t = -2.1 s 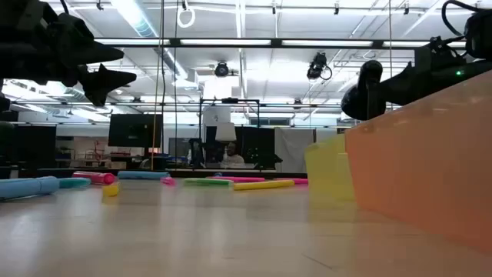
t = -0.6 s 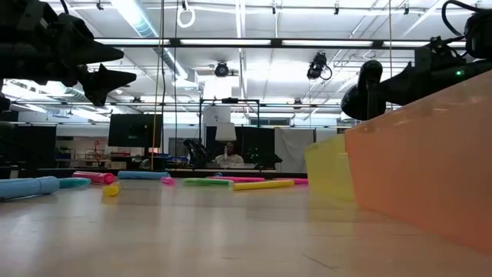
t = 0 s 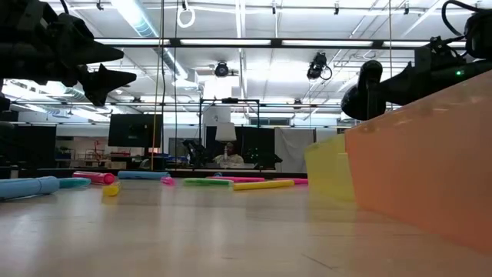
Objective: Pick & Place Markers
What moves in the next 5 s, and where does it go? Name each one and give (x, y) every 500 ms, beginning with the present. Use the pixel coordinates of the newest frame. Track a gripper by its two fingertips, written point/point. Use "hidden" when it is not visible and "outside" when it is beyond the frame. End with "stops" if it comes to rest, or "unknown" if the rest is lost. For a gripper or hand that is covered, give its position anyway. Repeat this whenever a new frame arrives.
robot's left gripper: (136, 78)/(123, 57) (136, 78)/(123, 57) (136, 78)/(123, 57) (136, 78)/(123, 56) (136, 67)/(122, 44) (121, 29)/(109, 1) (135, 0)/outside outside outside outside outside

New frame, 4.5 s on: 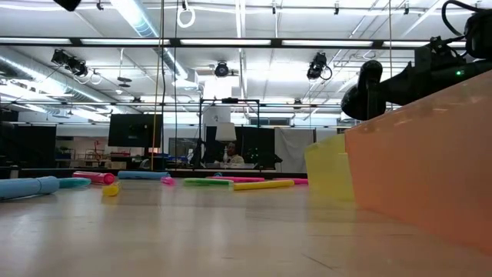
robot's left gripper: outside outside (32, 14)/(88, 6) outside/(50, 7) outside/(59, 0) outside/(36, 16) outside/(27, 57) outside/(18, 126) outside/(13, 195) outside outside

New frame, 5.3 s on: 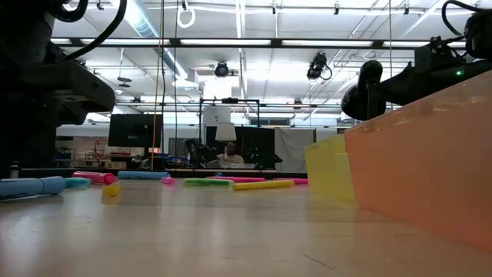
light blue marker: (26, 188) (49, 152) (72, 116) (135, 55) (169, 9) hidden hidden hidden hidden hidden hidden
robot's left gripper: outside outside (51, 129)/(64, 126) (142, 60)/(148, 54) (178, 6)/outside outside outside outside outside outside outside
robot's right gripper: (372, 89)/(375, 96) (372, 89)/(375, 96) (371, 82)/(373, 92) (379, 43)/(376, 56) (380, 9)/(378, 24) outside outside outside outside outside outside

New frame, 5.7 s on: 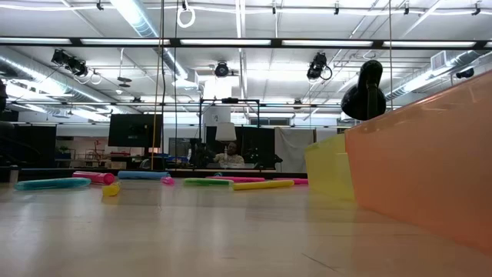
robot's right gripper: outside outside outside outside (470, 1)/(474, 3) (487, 16)/outside outside outside outside outside outside

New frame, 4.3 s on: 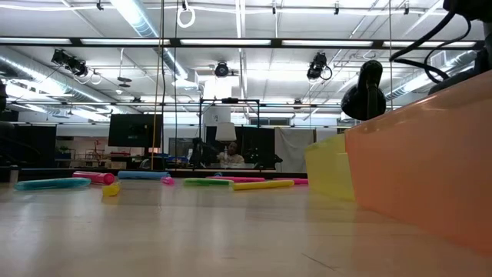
robot's left gripper: outside outside outside outside outside outside (211, 5)/outside (165, 40)/(140, 28) (150, 57)/(124, 49) (158, 75)/(142, 71) (153, 84)/(147, 82)
robot's right gripper: outside outside (490, 145)/outside (391, 69)/(400, 80) outside outside outside outside outside outside outside

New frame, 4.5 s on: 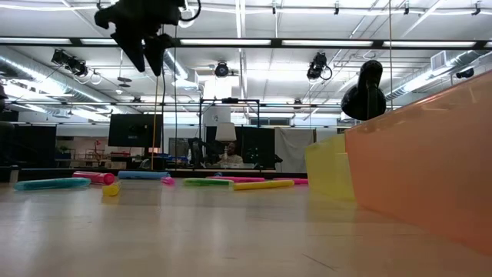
light blue marker: (144, 175) (144, 175) (144, 175) (144, 175) (144, 175) (144, 175) (144, 175) (144, 175) (148, 169) (163, 129) (188, 77)
robot's left gripper: (158, 75)/(142, 71) (153, 84)/(147, 82) (147, 106)/(141, 105) (152, 130)/(146, 126) (144, 153)/(139, 149) (135, 178)/(128, 177) (135, 180)/(128, 179) (137, 180)/(132, 180) (134, 178)/(133, 178) (153, 134)/(153, 132) (188, 80)/(188, 77)

